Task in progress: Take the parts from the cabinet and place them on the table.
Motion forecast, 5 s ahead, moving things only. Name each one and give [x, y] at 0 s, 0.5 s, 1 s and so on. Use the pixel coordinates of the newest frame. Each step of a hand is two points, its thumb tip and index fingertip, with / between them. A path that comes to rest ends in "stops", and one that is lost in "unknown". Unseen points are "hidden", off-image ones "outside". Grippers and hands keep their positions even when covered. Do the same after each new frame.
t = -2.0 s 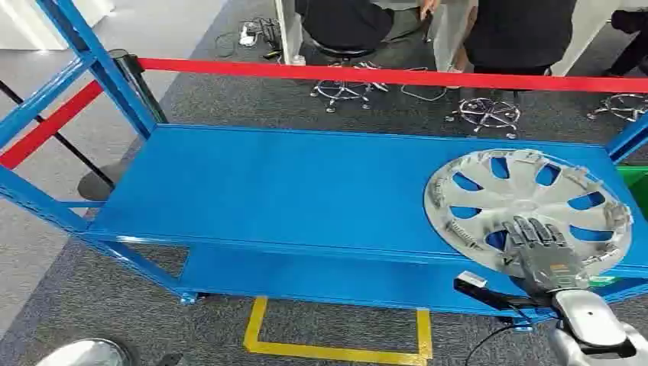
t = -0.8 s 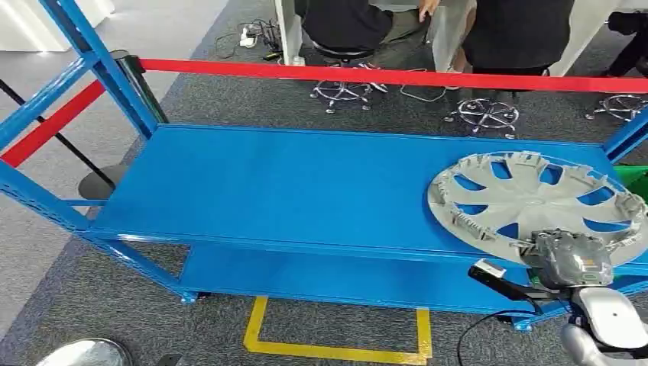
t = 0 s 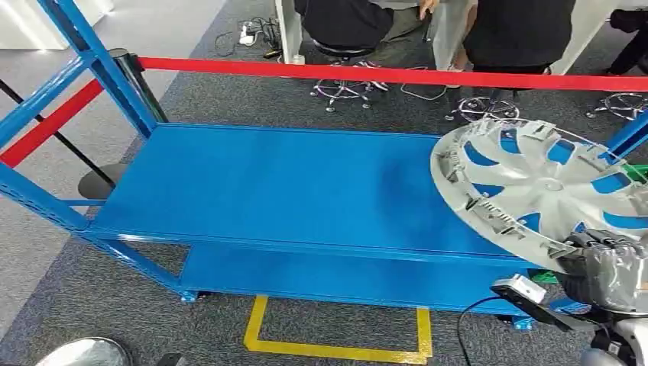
silver hubcap: [552, 194] [514, 176] [537, 150] [533, 151] [529, 153] [573, 158] [628, 164] [582, 171] [547, 179] [538, 182] [540, 182]
right robot hand: [569, 257]/[572, 237] [536, 246]/[570, 230] [597, 269]/[607, 240] [590, 273]/[601, 241] [582, 276]/[595, 241] [604, 270]/[618, 239] [633, 262]/[646, 237] [614, 269]/[634, 246] [597, 275]/[616, 252] [587, 275]/[604, 251] [583, 275]/[605, 252]

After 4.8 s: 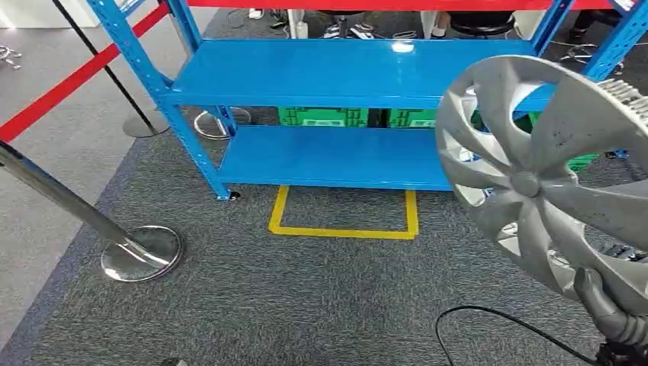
silver hubcap: [543, 180] [537, 185] [540, 188] [544, 190] [550, 190] [557, 191] [564, 189] [573, 190] [579, 195] [584, 200] [588, 201]
right robot hand: [585, 271]/[606, 249] [580, 280]/[603, 257] [583, 281]/[605, 258] [591, 285]/[612, 259] [596, 286]/[618, 261] [599, 290]/[622, 265] [603, 292]/[628, 266] [616, 299]/[639, 272] [622, 306]/[644, 279] [627, 312]/[646, 285] [631, 313]/[646, 286]

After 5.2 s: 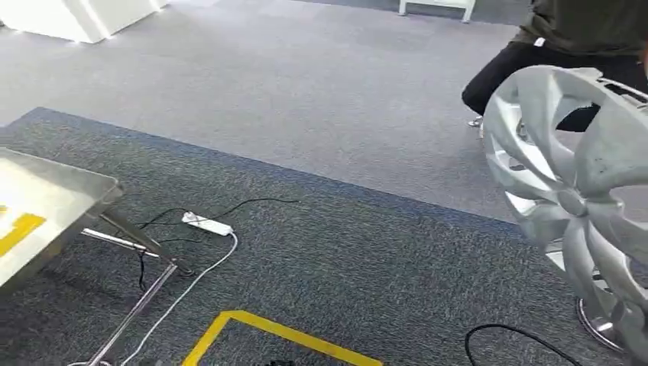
silver hubcap: [589, 198] [596, 200] [602, 200] [603, 204] [618, 203] [614, 200] [617, 199] [607, 190] [614, 176] [621, 162] [604, 148]
right robot hand: [632, 310]/[646, 284] [640, 312]/[646, 286] [642, 312]/[646, 286] [630, 313]/[646, 287] outside outside outside [633, 291]/[646, 266] [632, 252]/[642, 226] [631, 213]/[637, 186] [609, 179]/[611, 152]

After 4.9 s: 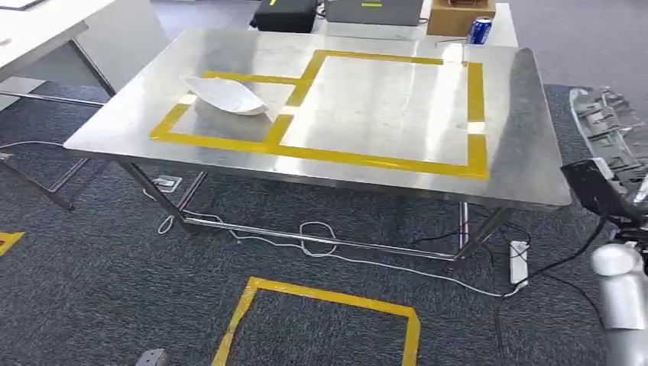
silver hubcap: [626, 152] [544, 137] [462, 123] [411, 117] [407, 123] [403, 127] [401, 128] [399, 128] [391, 153] [397, 154] [396, 157]
right robot hand: [630, 184]/[633, 157] [553, 166]/[551, 140] [476, 147]/[469, 122] [430, 139]/[419, 114] [430, 144]/[417, 119] [429, 147]/[416, 122] [428, 147]/[416, 122] [427, 148]/[415, 122] [415, 145]/[399, 102] [520, 97]/[524, 47] outside

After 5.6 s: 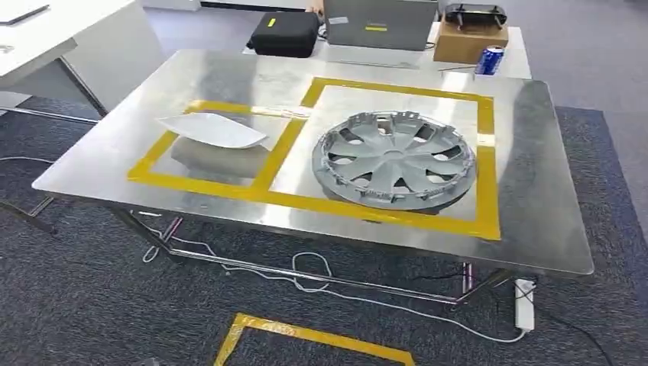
silver hubcap: [394, 161] [390, 146] [387, 132] [389, 117] [394, 101] [386, 83] [378, 71] [318, 64] [259, 61] [179, 68] [96, 83]

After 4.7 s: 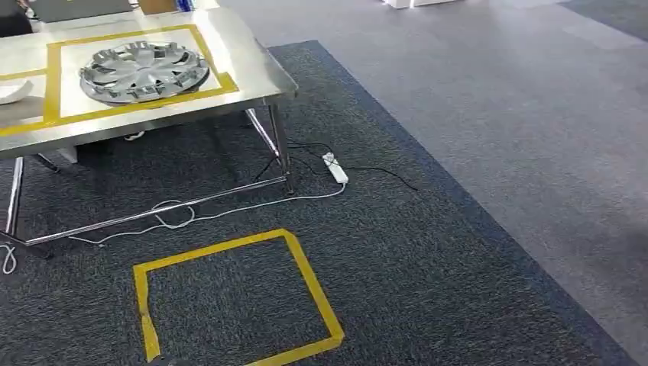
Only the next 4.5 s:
silver hubcap: [145, 72] [63, 91] [0, 113] hidden hidden hidden hidden hidden hidden hidden

